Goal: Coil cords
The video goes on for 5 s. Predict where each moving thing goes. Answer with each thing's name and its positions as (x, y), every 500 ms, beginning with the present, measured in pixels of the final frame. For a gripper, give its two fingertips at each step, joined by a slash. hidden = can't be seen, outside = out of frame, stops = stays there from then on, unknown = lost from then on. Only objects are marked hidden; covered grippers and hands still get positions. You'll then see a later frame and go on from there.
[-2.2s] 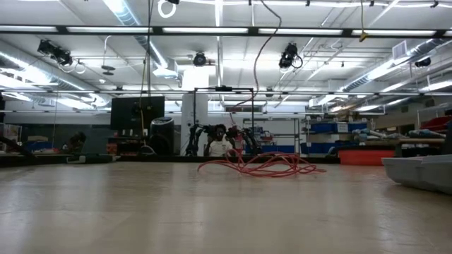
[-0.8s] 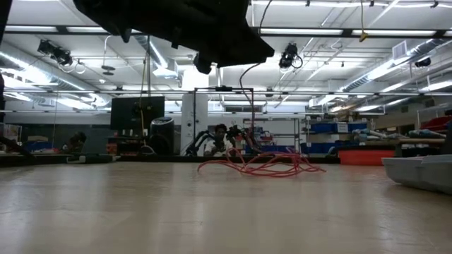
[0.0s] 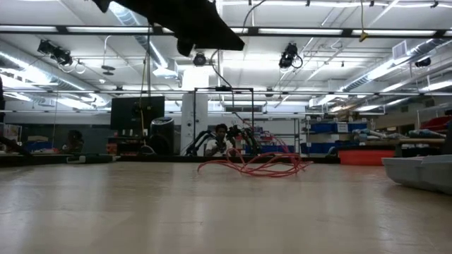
black spool: hidden hidden hidden hidden hidden (286, 26) (251, 30) (246, 1) hidden hidden (290, 13)
robot's left gripper: (242, 45)/(242, 44) (240, 8)/(240, 8) (241, 1)/(241, 1) outside outside outside outside (244, 34)/(244, 34) (230, 46)/(231, 46) (226, 29)/(226, 29) (225, 9)/(225, 9)
robot's right gripper: outside outside outside outside outside (292, 23)/(292, 23) (260, 21)/(260, 21) outside outside outside (296, 7)/(296, 7)

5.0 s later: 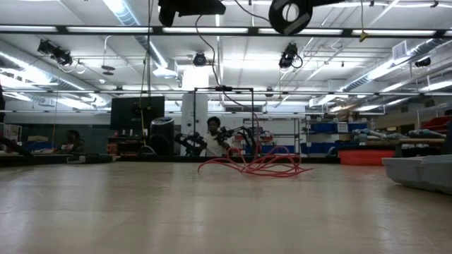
black spool: (290, 13) (266, 39) (263, 31) (266, 16) (268, 0) hidden hidden hidden hidden hidden (253, 1)
robot's left gripper: (225, 9)/(225, 9) outside (239, 9)/(239, 9) (242, 3)/(242, 3) (248, 13)/(249, 13) (246, 16)/(246, 15) outside (257, 10)/(257, 10) (251, 19)/(251, 19) (237, 17)/(237, 17) (240, 1)/(240, 1)
robot's right gripper: (296, 7)/(296, 7) (275, 38)/(275, 38) (244, 34)/(244, 34) (232, 21)/(232, 21) outside outside outside outside outside outside outside

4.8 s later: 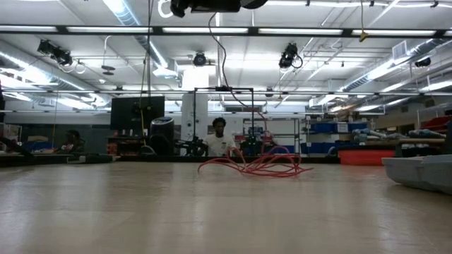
red cord: (256, 147) (256, 147) (262, 148) (265, 148) (265, 147) (265, 147) (264, 147) (262, 147) (259, 147) stops
black spool: (251, 1) (254, 2) hidden hidden hidden hidden hidden hidden hidden (284, 9) (275, 28)
robot's left gripper: (240, 5)/(240, 5) (235, 11)/(238, 10) (227, 25)/(231, 24) (258, 18)/(261, 12) (283, 44)/(287, 40) (290, 38)/(293, 32) (292, 33)/(292, 32) (282, 49)/(282, 49) (256, 56)/(257, 56) (237, 31)/(237, 31) (241, 5)/(241, 5)
robot's right gripper: outside outside outside outside outside outside outside outside outside outside (302, 26)/(302, 26)

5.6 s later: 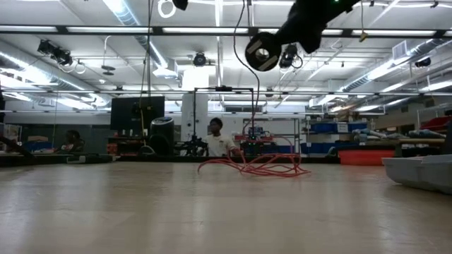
red cord: (258, 147) (257, 148) (258, 149) (261, 148) (264, 148) (266, 147) stops
black spool: (263, 52) (229, 34) (226, 18) (249, 4) (267, 0) hidden hidden hidden (278, 0) (277, 1) (273, 2)
robot's left gripper: outside (242, 1)/(242, 1) (247, 20)/(247, 19) (245, 21)/(248, 19) outside outside outside outside outside outside outside
robot's right gripper: (270, 43)/(270, 43) (236, 31)/(236, 31) (235, 16)/(235, 16) outside outside outside outside outside outside outside outside

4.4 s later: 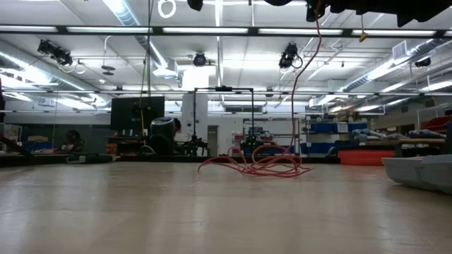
black spool: (278, 1) (274, 2) (257, 1) hidden hidden hidden hidden hidden hidden hidden (267, 30)
robot's left gripper: outside outside outside outside outside outside outside outside outside (248, 14)/(248, 14) (256, 19)/(256, 19)
robot's right gripper: outside outside (307, 28)/(307, 30) (294, 51)/(292, 54) (287, 53)/(284, 57) (282, 44)/(280, 46) (292, 75)/(292, 75) (291, 70)/(291, 70) (272, 79)/(272, 79) (273, 59)/(273, 59) (282, 53)/(282, 53)

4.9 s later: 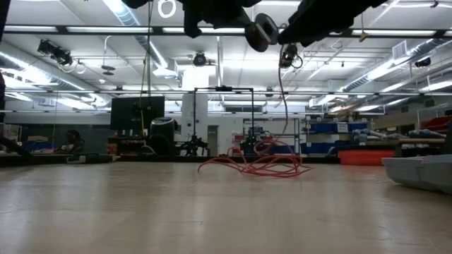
black spool: (262, 32) (275, 25) (271, 21) (273, 11) (276, 6) (277, 5) (278, 3) (282, 3) (286, 4) (287, 7) (286, 3)
robot's left gripper: (251, 22)/(251, 22) (266, 18)/(266, 18) (257, 10)/(257, 10) outside outside outside outside outside outside outside outside
robot's right gripper: (281, 42)/(281, 42) (286, 46)/(286, 46) (326, 35)/(319, 40) (323, 19)/(319, 17) (316, 48)/(310, 37) (302, 56)/(299, 50) (277, 29)/(277, 29) outside outside outside outside

